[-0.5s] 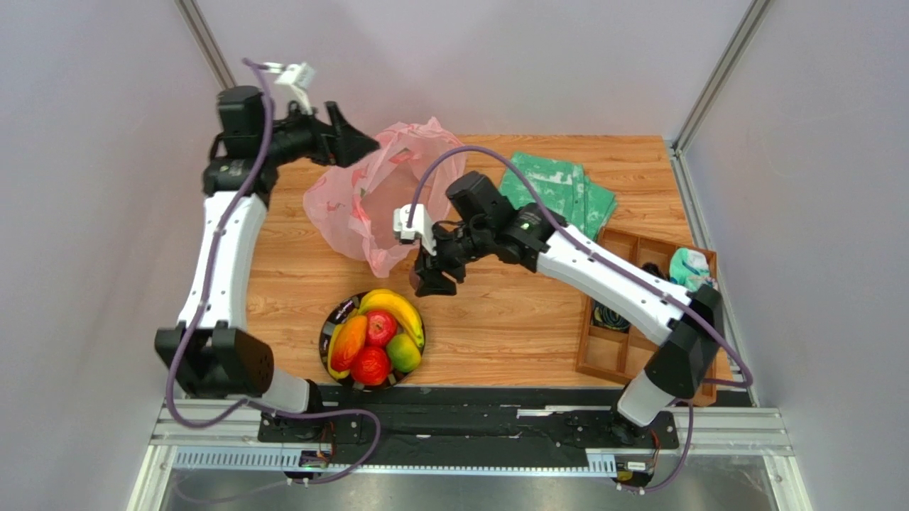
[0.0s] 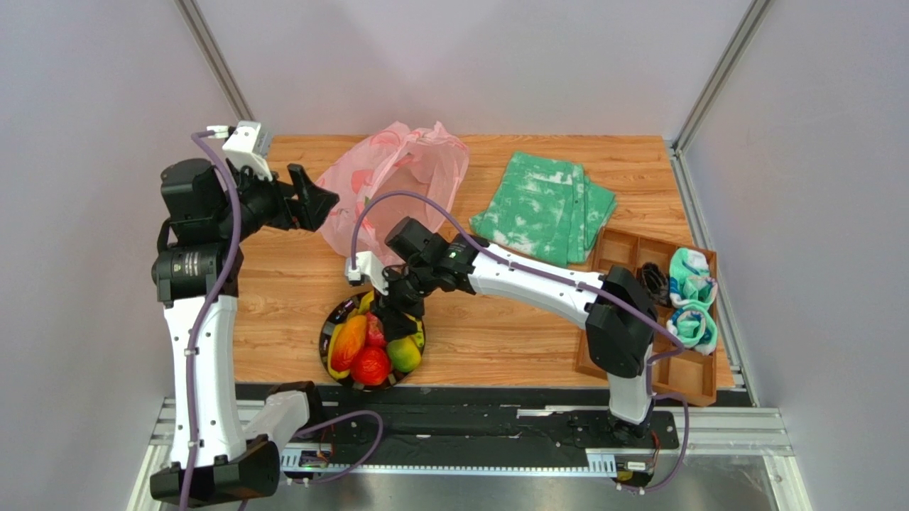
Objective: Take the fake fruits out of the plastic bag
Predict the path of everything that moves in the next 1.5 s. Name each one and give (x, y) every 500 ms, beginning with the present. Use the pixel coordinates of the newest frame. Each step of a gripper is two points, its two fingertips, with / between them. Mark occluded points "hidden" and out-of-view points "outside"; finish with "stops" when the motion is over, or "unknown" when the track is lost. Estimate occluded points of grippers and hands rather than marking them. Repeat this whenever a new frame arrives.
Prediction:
robot's left gripper: (298, 188)/(336, 194) (302, 198)/(339, 203) (280, 206)/(322, 206) (278, 236)/(320, 236)
robot's right gripper: (387, 336)/(387, 315) (382, 334)/(387, 300) (399, 263)/(419, 222) (505, 287)/(529, 248)

